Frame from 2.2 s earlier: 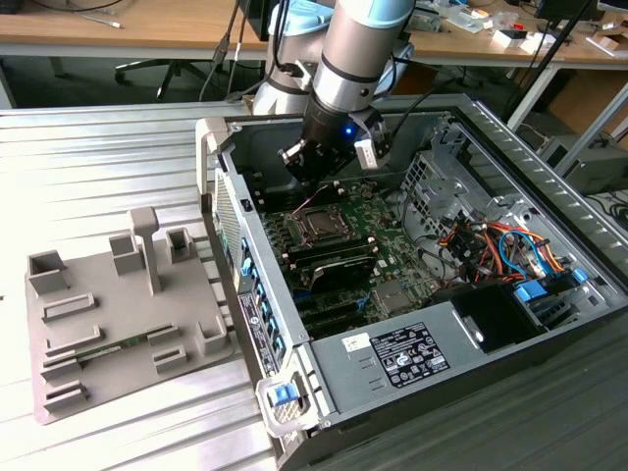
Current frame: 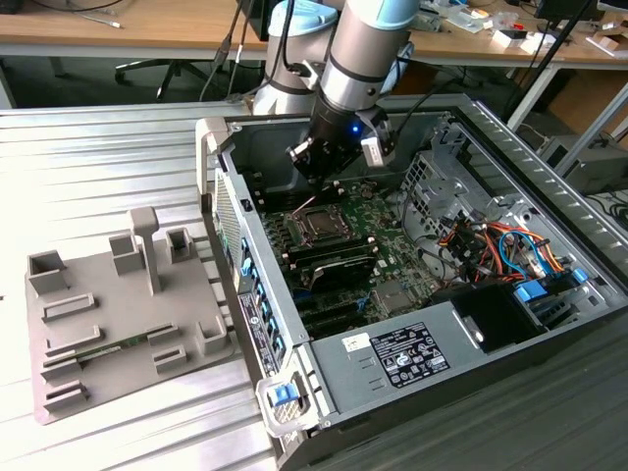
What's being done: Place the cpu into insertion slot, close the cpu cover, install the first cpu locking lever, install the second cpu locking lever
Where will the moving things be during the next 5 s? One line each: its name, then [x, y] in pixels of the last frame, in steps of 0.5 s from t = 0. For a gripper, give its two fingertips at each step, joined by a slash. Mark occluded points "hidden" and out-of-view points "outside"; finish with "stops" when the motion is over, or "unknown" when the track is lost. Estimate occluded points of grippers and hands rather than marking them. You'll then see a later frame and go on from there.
gripper: [314, 189]/[313, 189] [315, 191]/[314, 191] [318, 192]/[318, 192] [322, 193]/[321, 193] [324, 194]/[323, 194] [324, 196]/[324, 196] [324, 198]/[324, 198] [324, 200]/[323, 200] stops

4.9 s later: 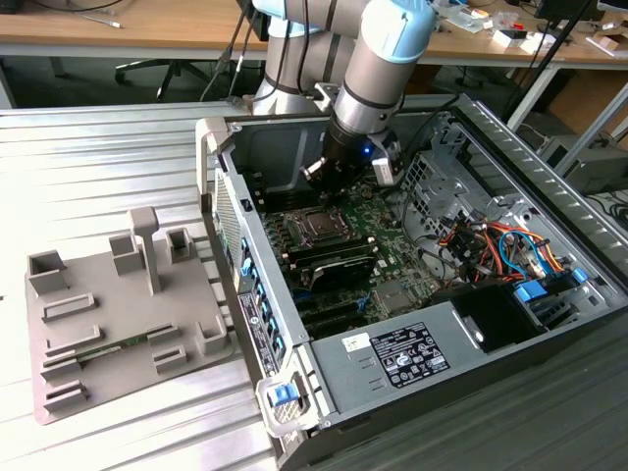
gripper: [324, 204]/[324, 204] [325, 205]/[324, 205] [324, 203]/[323, 203] [324, 200]/[324, 200] [326, 194]/[326, 194] [327, 190]/[327, 190] [329, 192]/[329, 192] [334, 199]/[333, 199] [337, 202]/[336, 202] [340, 205]/[339, 205] [343, 208]/[342, 208]

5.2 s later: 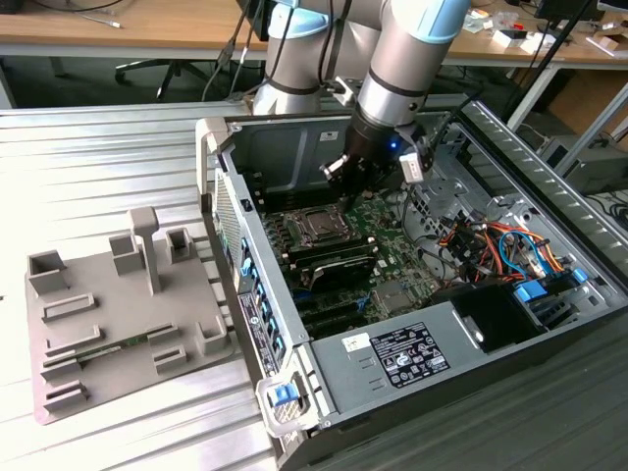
gripper: [344, 208]/[343, 208] [347, 208]/[347, 208] [348, 208]/[347, 208] [348, 208]/[348, 208] [348, 208]/[348, 209] [350, 212]/[350, 212] [354, 222]/[353, 223] [354, 224]/[354, 224] [354, 226]/[354, 226] [354, 228]/[354, 228] [353, 231]/[352, 231]

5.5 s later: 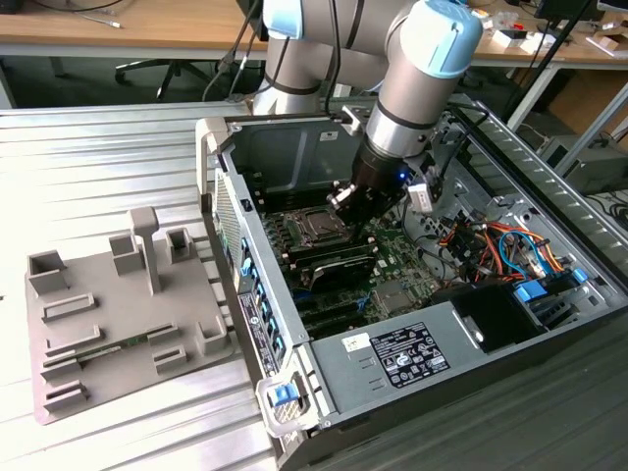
gripper: [351, 235]/[351, 235] [348, 236]/[348, 236] [343, 237]/[342, 237] [341, 238]/[340, 238] [339, 239]/[338, 239] [337, 240]/[337, 240] [334, 240]/[333, 240] [330, 241]/[330, 241] [328, 241]/[327, 242] [323, 241]/[323, 242] [319, 242]/[319, 242]

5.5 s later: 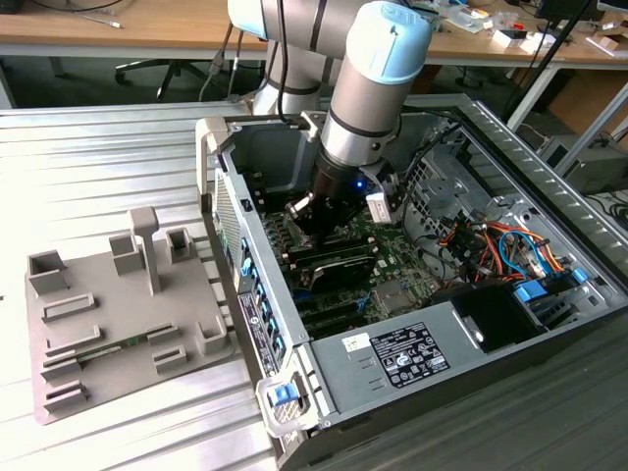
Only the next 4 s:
gripper: [316, 243]/[315, 243] [314, 244]/[313, 244] [312, 244]/[312, 244] [311, 243]/[310, 243] [309, 243]/[309, 243] [307, 242]/[306, 242] stops

